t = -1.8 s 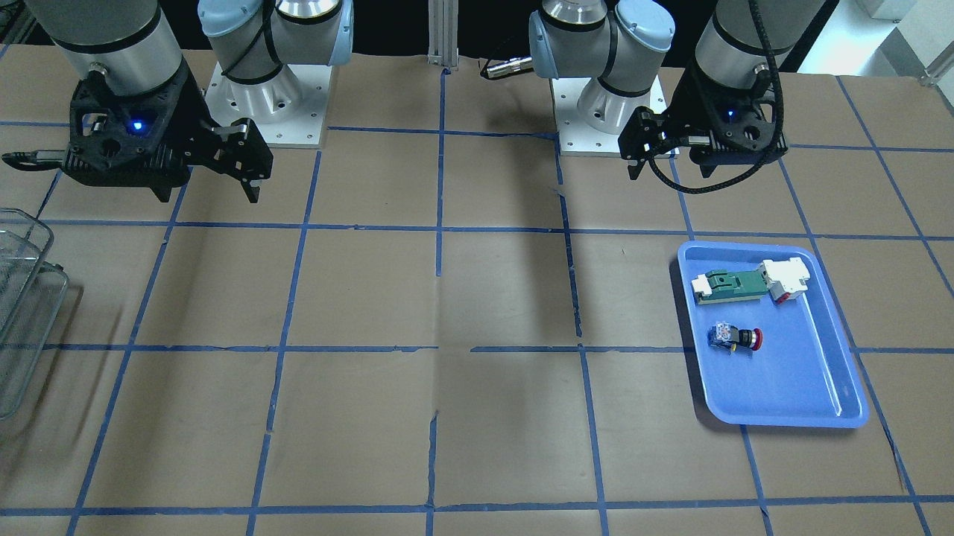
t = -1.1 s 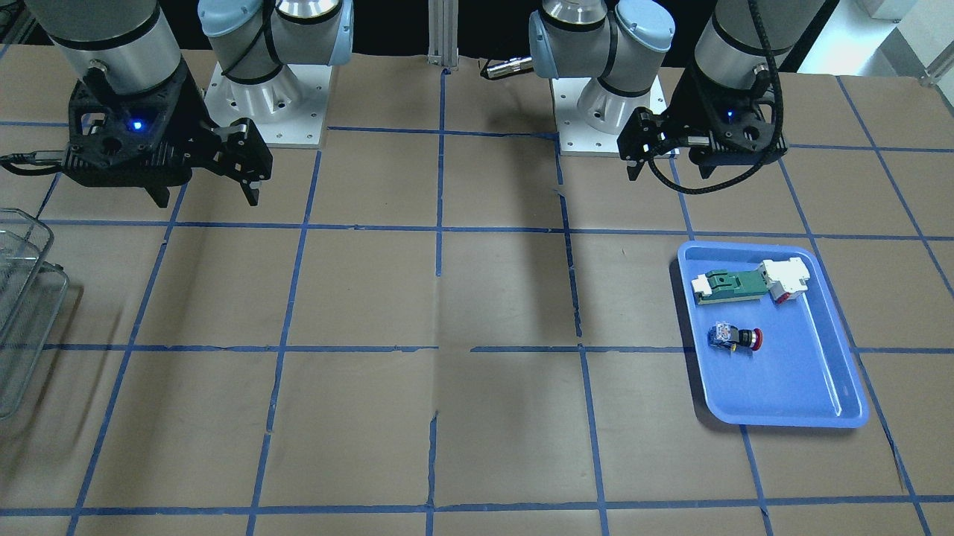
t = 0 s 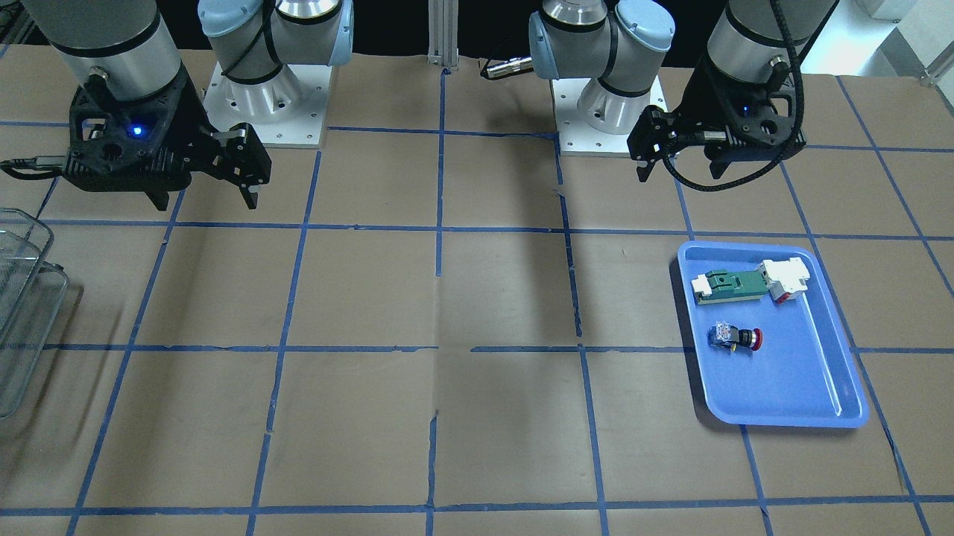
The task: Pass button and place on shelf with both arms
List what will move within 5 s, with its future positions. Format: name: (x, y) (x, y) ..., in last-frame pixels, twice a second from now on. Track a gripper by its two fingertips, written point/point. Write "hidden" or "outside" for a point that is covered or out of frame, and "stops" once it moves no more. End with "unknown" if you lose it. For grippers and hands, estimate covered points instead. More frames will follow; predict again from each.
robot's left gripper: (709, 175)/(642, 178) (732, 185)/(671, 194) (820, 215)/(783, 238) (827, 251)/(818, 293) (824, 292)/(829, 339) (787, 315)/(798, 363) (771, 321)/(780, 368) (760, 319)/(769, 366) (754, 318)/(762, 365) (749, 320)/(756, 363) (746, 329)/(749, 353)

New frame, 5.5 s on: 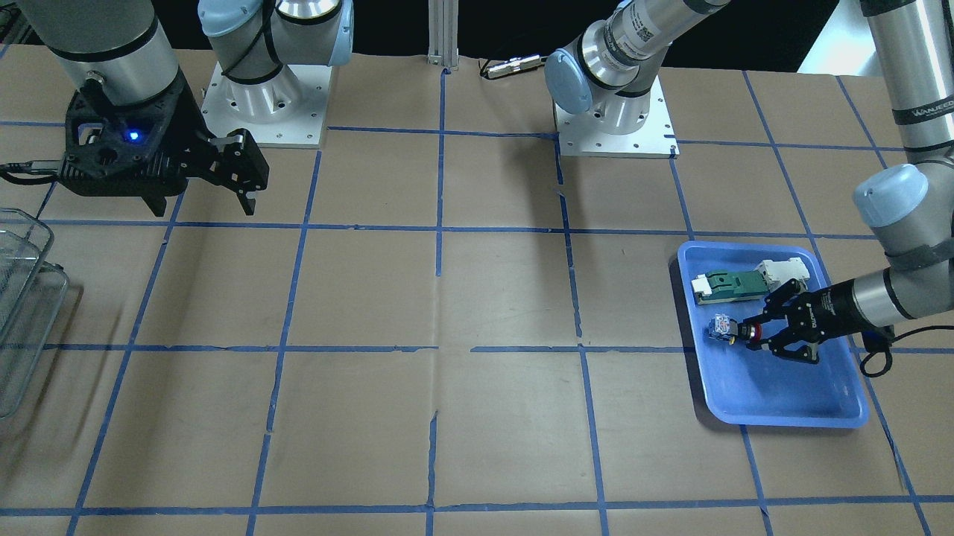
red-capped push button: (736, 332) (679, 318) (622, 305) (565, 291) (459, 270) (389, 251) (344, 232) (333, 226) (323, 220) stops
robot's left gripper: (744, 325)/(747, 346) (760, 322)/(763, 344) (713, 316)/(717, 340) (590, 286)/(593, 312) (470, 259)/(473, 286) (404, 240)/(407, 267) (369, 225)/(371, 251) (351, 216)/(353, 241) (348, 214)/(350, 240) stops
robot's right gripper: (247, 210)/(164, 210) (248, 210)/(165, 210) (248, 210)/(165, 210) (247, 209)/(165, 211) (247, 207)/(163, 212) (267, 209)/(187, 227) (293, 215)/(225, 257) (285, 190)/(242, 251) (278, 165)/(253, 228) (281, 161)/(266, 224) (289, 154)/(277, 215)

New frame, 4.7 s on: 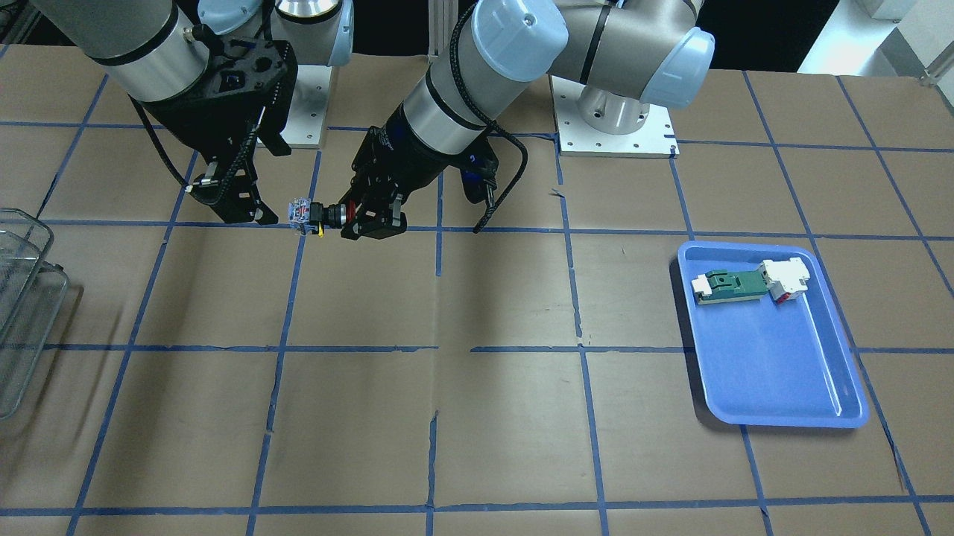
red-capped push button: (319, 216) (318, 215) (317, 213) (316, 212) (315, 210) (315, 209) (311, 210) (307, 212) (208, 234) (67, 265) hidden
robot's left gripper: (345, 210)/(347, 236) (344, 209)/(346, 235) (343, 208)/(346, 234) (343, 206)/(345, 232) (344, 204)/(346, 230) (343, 203)/(345, 229) (338, 195)/(342, 225) (342, 181)/(347, 237) (444, 240)/(440, 293) (606, 260)/(586, 306) (719, 221)/(676, 253)
robot's right gripper: (284, 157)/(270, 220) (292, 156)/(281, 218) (304, 163)/(294, 223) (307, 172)/(297, 233) (308, 181)/(299, 235) (309, 198)/(304, 224) (308, 198)/(304, 225) (305, 199)/(300, 225) (227, 218)/(216, 245) (43, 257)/(21, 284) outside

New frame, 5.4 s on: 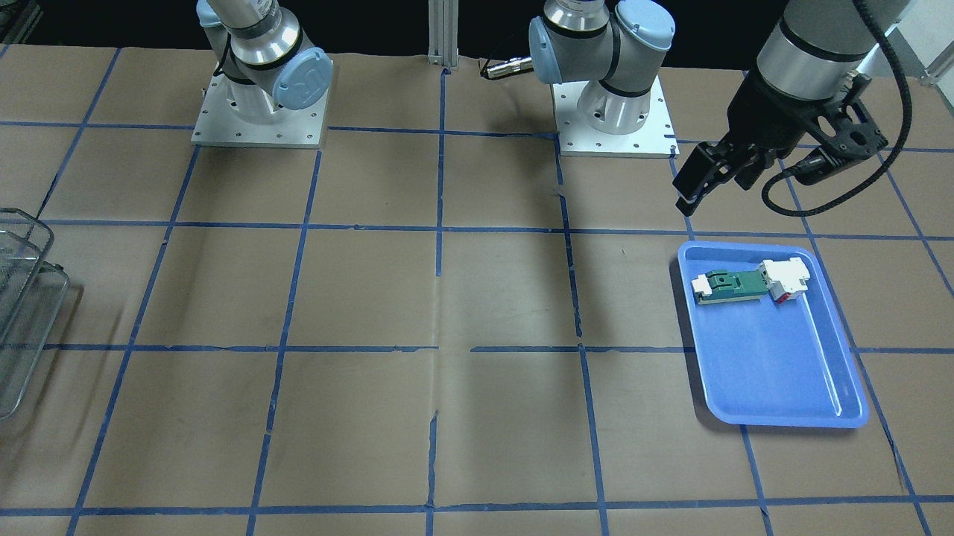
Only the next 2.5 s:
robot's left gripper: (736, 188)/(683, 211) (721, 175)/(656, 180) (717, 174)/(650, 174) (709, 176)/(643, 175) (693, 173)/(626, 170) (692, 170)/(625, 167)
robot's right gripper: outside outside (56, 216)/outside (252, 200)/(183, 243) (279, 175)/(200, 190) (260, 179)/(179, 186)

